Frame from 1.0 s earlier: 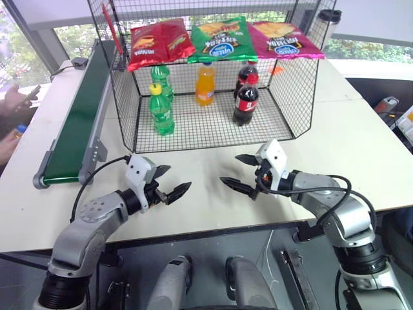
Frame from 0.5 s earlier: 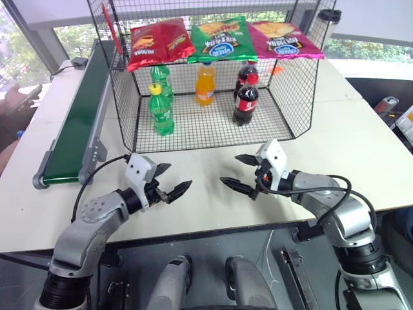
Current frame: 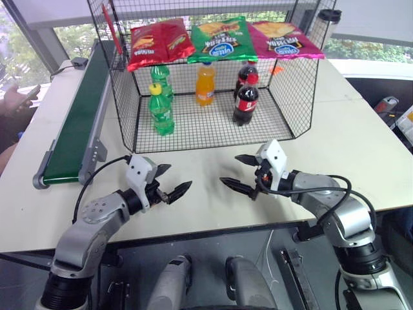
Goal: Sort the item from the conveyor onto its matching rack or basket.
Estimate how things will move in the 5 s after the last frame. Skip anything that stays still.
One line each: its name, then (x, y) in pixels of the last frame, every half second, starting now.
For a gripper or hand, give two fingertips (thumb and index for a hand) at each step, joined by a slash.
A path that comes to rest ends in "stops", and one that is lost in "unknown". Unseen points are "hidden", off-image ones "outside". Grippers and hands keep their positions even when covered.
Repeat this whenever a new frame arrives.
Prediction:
orange soda bottle with blue cap: (16, 148) (16, 147) (44, 93) (95, 40) (89, 52) (81, 68) (73, 87) (61, 111) (52, 126) (60, 123) (178, 156)
left gripper: (172, 165)/(192, 181) (172, 165)/(193, 181) (135, 150)/(160, 161) (77, 126)/(108, 129) (56, 145)/(88, 144) (49, 151)/(80, 149) (41, 154)/(74, 150) (43, 149)/(76, 144) (53, 144)/(86, 138) (64, 136)/(97, 131) (172, 163)/(196, 179)
right gripper: (234, 157)/(219, 178) (233, 157)/(218, 179) (230, 157)/(216, 180) (226, 157)/(213, 181) (216, 145)/(203, 174) (205, 152)/(197, 187) (202, 156)/(196, 191) (203, 156)/(196, 191) (203, 156)/(197, 190) (205, 154)/(197, 188) (207, 145)/(197, 177)
hand on the right: (17, 143)/(18, 149) (16, 141)/(19, 146) (40, 79)/(54, 87) (93, 17)/(102, 28) outside outside outside outside outside outside outside

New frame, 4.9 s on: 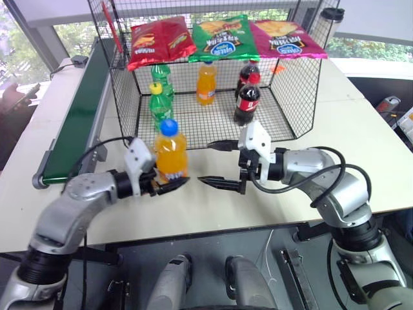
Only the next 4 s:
orange soda bottle with blue cap: (171, 155) (206, 162) (207, 163) (208, 163) (206, 135) (206, 112) (216, 112) (211, 112) (208, 112)
left gripper: (165, 161)/(190, 178) (197, 169)/(218, 184) (200, 170)/(221, 185) (199, 165)/(221, 188) (175, 159)/(198, 178) (156, 151)/(180, 166) (158, 147)/(183, 162) stops
right gripper: (206, 145)/(197, 178) (208, 143)/(199, 174) (209, 148)/(199, 170) (210, 149)/(199, 170) (211, 122)/(198, 140) (212, 100)/(198, 114) (220, 101)/(208, 114) (217, 100)/(205, 113) (216, 95)/(199, 110)

